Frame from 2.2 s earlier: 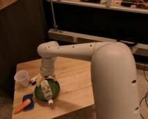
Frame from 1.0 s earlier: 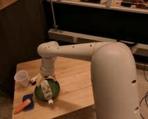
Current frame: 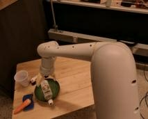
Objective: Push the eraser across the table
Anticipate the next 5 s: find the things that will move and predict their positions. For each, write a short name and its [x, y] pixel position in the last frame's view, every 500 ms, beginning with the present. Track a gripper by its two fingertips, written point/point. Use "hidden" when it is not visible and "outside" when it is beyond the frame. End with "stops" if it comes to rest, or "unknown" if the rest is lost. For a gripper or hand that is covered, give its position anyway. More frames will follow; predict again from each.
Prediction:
robot's right gripper: [38, 85]/[53, 79] [34, 77]/[49, 69] [30, 71]/[45, 64] [29, 70]/[44, 61] [31, 71]/[44, 63] [30, 76]/[42, 68] [30, 72]/[33, 70] [32, 75]/[32, 74] [29, 77]/[30, 76] [30, 81]/[30, 80] [28, 84]/[29, 83]

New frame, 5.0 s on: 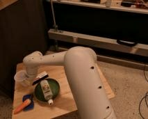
black and white eraser: [39, 78] [39, 78] [39, 78] [39, 78] [39, 78] [39, 78] [39, 78] [40, 78] [42, 76] [44, 74] [46, 72]
robot's right gripper: [28, 84]/[29, 83] [27, 86]/[28, 85] [27, 84]/[28, 83] [26, 84]/[27, 83] [27, 83]/[28, 82] [27, 84]/[28, 83] [27, 85]/[27, 84] [28, 85]/[29, 84] [31, 82]/[32, 81] [35, 77]/[36, 76] [37, 74]/[37, 74]

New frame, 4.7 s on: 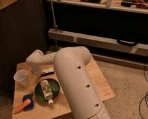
black and white eraser: [46, 72] [46, 72] [46, 72] [46, 72] [47, 72] [48, 71] [50, 71] [54, 70] [59, 69] stops
robot's right gripper: [37, 75]/[37, 75] [35, 72]/[36, 72] [30, 71]/[31, 71] [31, 73]/[32, 72] [33, 73]/[34, 72] [36, 72]/[36, 72] [41, 71]/[41, 71] [45, 70]/[46, 69] [51, 68]/[52, 68] [55, 66]/[55, 66] [48, 67]/[48, 66]

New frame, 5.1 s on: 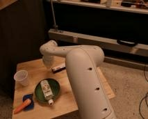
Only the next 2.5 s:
black and white eraser: [59, 68] [59, 68] [60, 68] [64, 67] [68, 65] [73, 63]
robot's right gripper: [47, 67]/[48, 67] [47, 70]/[47, 69] [49, 69]/[49, 69] [53, 68]/[53, 68] [57, 67]/[58, 67] [65, 66]/[66, 66]

